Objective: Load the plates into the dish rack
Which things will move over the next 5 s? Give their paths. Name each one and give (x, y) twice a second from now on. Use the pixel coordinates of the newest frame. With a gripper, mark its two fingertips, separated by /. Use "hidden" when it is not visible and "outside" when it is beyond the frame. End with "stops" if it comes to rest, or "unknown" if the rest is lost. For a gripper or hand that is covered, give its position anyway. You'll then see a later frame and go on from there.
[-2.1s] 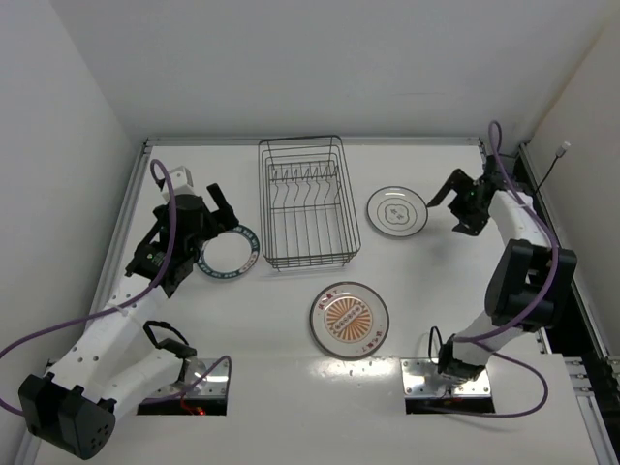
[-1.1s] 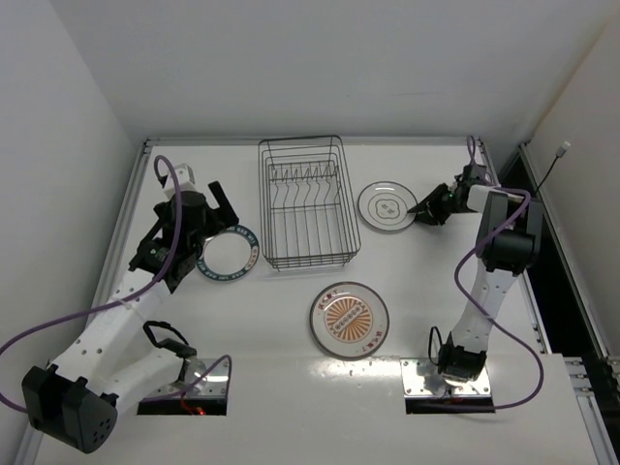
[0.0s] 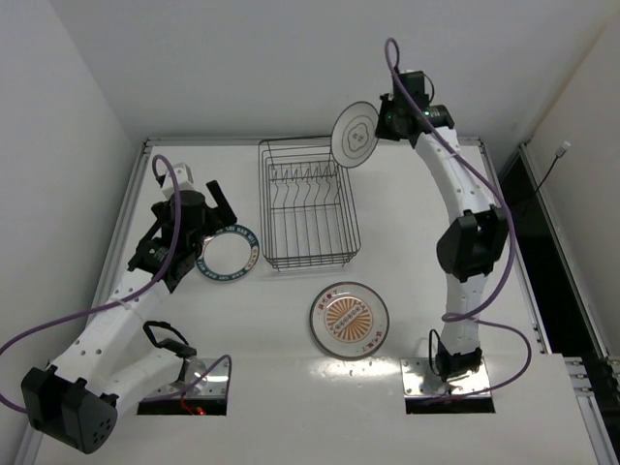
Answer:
small white plate with thin dark rim: (356, 135) (346, 158) (337, 173) stops
plate with orange sunburst pattern: (349, 320) (349, 320) (349, 320) (349, 320) (349, 320) (349, 320) (348, 319) (352, 309) (352, 241) (345, 164) (332, 158)
robot's left gripper: (193, 217)/(228, 204) (192, 219)/(226, 206) (191, 219)/(225, 206) (188, 218)/(223, 205) (193, 224)/(228, 213) (193, 224)/(228, 213) (193, 224)/(227, 213) (194, 225)/(228, 213) (195, 226)/(229, 215) stops
robot's right gripper: (378, 131)/(378, 131) (365, 149)/(365, 149) (347, 162)/(349, 162) (366, 161)/(388, 161) (383, 279)/(397, 288) (371, 287)/(380, 294) (369, 310)/(372, 312) (381, 298)/(382, 298) (384, 229)/(385, 229) (369, 156)/(369, 156) (352, 141)/(352, 141)

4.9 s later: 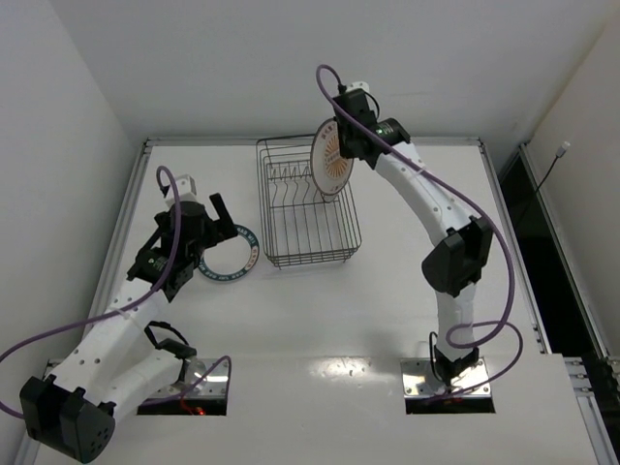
plate with orange sunburst pattern: (332, 157) (330, 163) (326, 168) (322, 170) stops
white plate with teal lettered rim: (228, 253) (228, 253) (228, 253) (228, 253) (228, 252) (232, 246) (232, 231) (200, 245) stops
robot's left gripper: (197, 229)/(231, 217) (198, 231)/(232, 220) (196, 230)/(230, 218) (194, 249)/(225, 232) (200, 271)/(220, 246) (216, 268)/(221, 254) (210, 236)/(210, 236) (206, 194)/(206, 194) (205, 246)/(212, 231) (202, 285)/(206, 259) (203, 275)/(204, 269)
robot's right gripper: (353, 146)/(354, 146) (349, 144)/(349, 144) (330, 153)/(331, 153) (312, 179)/(327, 176) (308, 146)/(343, 140) (330, 157)/(364, 152) (338, 166)/(368, 163) (313, 174)/(325, 176) (310, 172)/(319, 175) (314, 176)/(323, 181) (320, 172)/(329, 177)

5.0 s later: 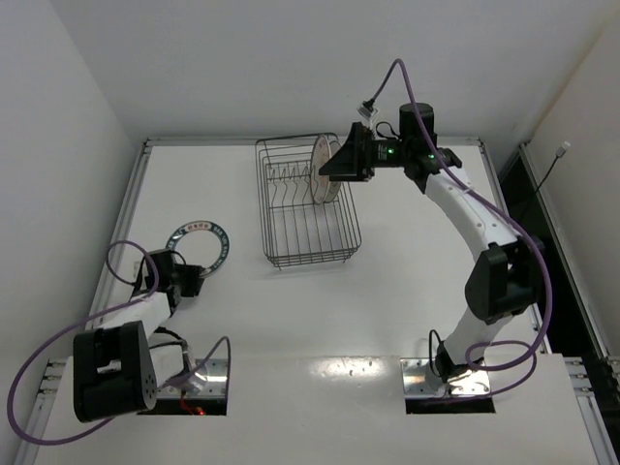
white plate with teal lettered rim: (198, 249) (218, 220) (235, 194) (273, 197) (305, 191) (327, 160) (328, 155) (318, 171) stops
robot's left gripper: (203, 275)/(204, 269) (197, 251)/(197, 251) (207, 205)/(207, 205) (245, 216)/(245, 216) (280, 220)/(280, 220) (264, 216)/(279, 201) (242, 238)/(262, 226) (240, 226)/(262, 216) (239, 230)/(263, 220) (233, 225)/(259, 216) (218, 207)/(246, 197)
robot's right gripper: (320, 172)/(329, 177) (327, 170)/(335, 177) (327, 168)/(334, 176) (323, 173)/(328, 182) (316, 194)/(316, 194) (334, 164)/(334, 164) (337, 142)/(338, 142) (324, 154)/(324, 154) (311, 162)/(323, 159) (331, 153)/(367, 150) (363, 179)/(402, 175)

